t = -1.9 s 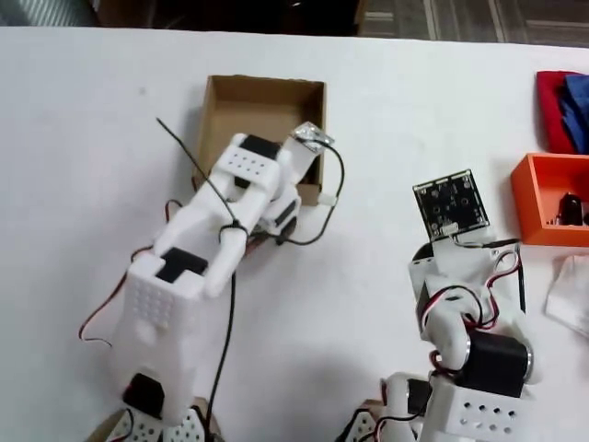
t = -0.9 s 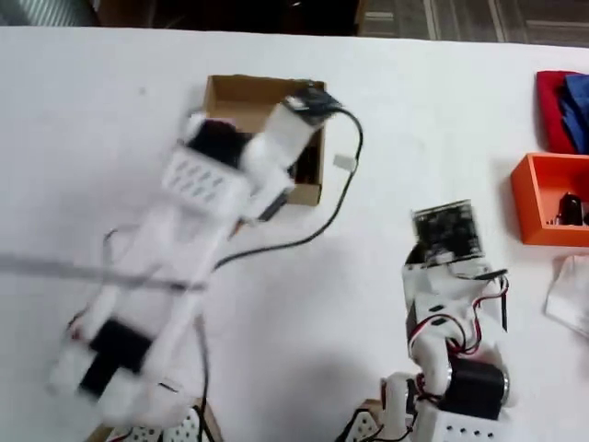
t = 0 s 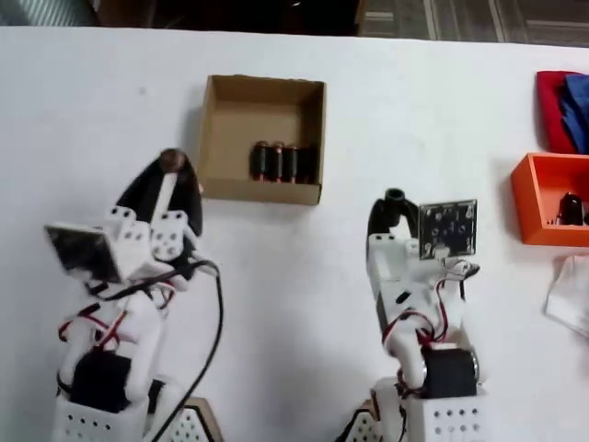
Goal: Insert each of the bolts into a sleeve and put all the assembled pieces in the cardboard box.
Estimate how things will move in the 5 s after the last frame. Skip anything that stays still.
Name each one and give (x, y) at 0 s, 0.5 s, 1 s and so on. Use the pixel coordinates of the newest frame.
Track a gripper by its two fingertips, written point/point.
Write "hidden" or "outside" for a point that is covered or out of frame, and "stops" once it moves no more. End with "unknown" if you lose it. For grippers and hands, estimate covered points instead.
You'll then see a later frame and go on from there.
copper-brown bolt: (182, 171) (223, 129) (327, 132) (345, 145) (347, 146) (346, 158) (356, 165) (351, 158) (346, 159) (346, 173) (348, 181)
black sleeve: (393, 206) (351, 203) (353, 199) (354, 199) (355, 200) (352, 203) stops
left gripper: (164, 162)/(184, 164) (201, 116)/(223, 119) (310, 116)/(332, 123) (331, 128)/(353, 135) (332, 128)/(354, 135) (330, 142)/(352, 150) (342, 149)/(364, 157) (336, 141)/(358, 149) (330, 143)/(352, 152) (332, 157)/(353, 166) (335, 165)/(356, 175)
right gripper: (382, 203)/(405, 203) (339, 203)/(362, 198) (341, 197)/(365, 193) (343, 197)/(366, 193) (343, 199)/(366, 193) (340, 201)/(363, 196) stops

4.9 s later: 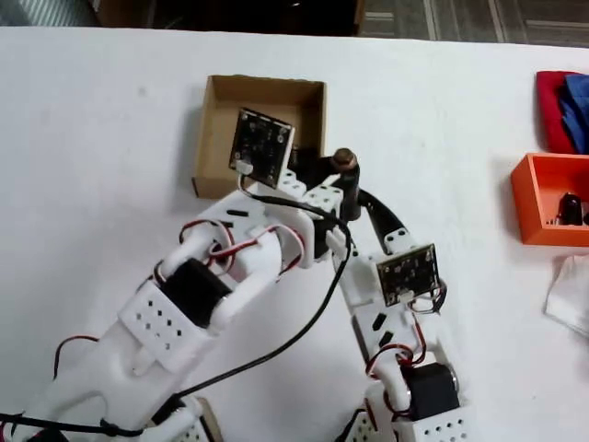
copper-brown bolt: (346, 180) (354, 188) (352, 197) (352, 202) (352, 204) (352, 173) (352, 128) hidden hidden hidden hidden
black sleeve: (351, 203) (354, 203) (352, 203) (352, 204) (352, 204) (352, 175) (352, 130) hidden hidden hidden hidden
left gripper: (333, 164)/(354, 173) (342, 171)/(363, 183) (341, 183)/(362, 195) (329, 184)/(361, 200) (283, 166)/(312, 180) (163, 194)/(180, 198) (76, 281)/(93, 278) (88, 293)/(104, 289) (98, 302)/(113, 298) stops
right gripper: (339, 202)/(362, 196) (342, 201)/(365, 196) (341, 202)/(364, 196) (340, 202)/(364, 197) (339, 202)/(364, 197) (338, 173)/(363, 169) (322, 135)/(344, 132) (281, 148)/(301, 147) (248, 160)/(265, 160) (243, 162)/(261, 163) (238, 160)/(256, 162)

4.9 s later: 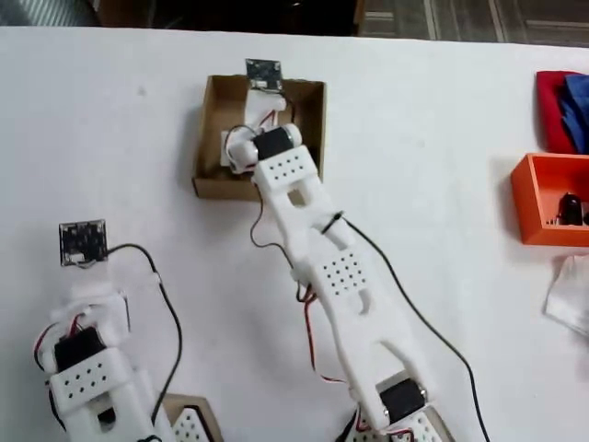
left gripper: (98, 302)/(113, 298) (98, 302)/(113, 298) (96, 299)/(111, 295) (91, 291)/(107, 288) (86, 283)/(102, 281) (132, 280)/(148, 283) (156, 292)/(172, 296) (149, 303)/(165, 305) (146, 308)/(162, 309) stops
right gripper: (238, 160)/(256, 162) (237, 160)/(257, 162) (248, 152)/(271, 154) (278, 134)/(305, 135) (308, 116)/(338, 115) (362, 187)/(400, 186) (379, 278)/(417, 275) (371, 305)/(402, 302) (367, 307)/(395, 305) (364, 309)/(388, 308) (364, 309)/(388, 308)

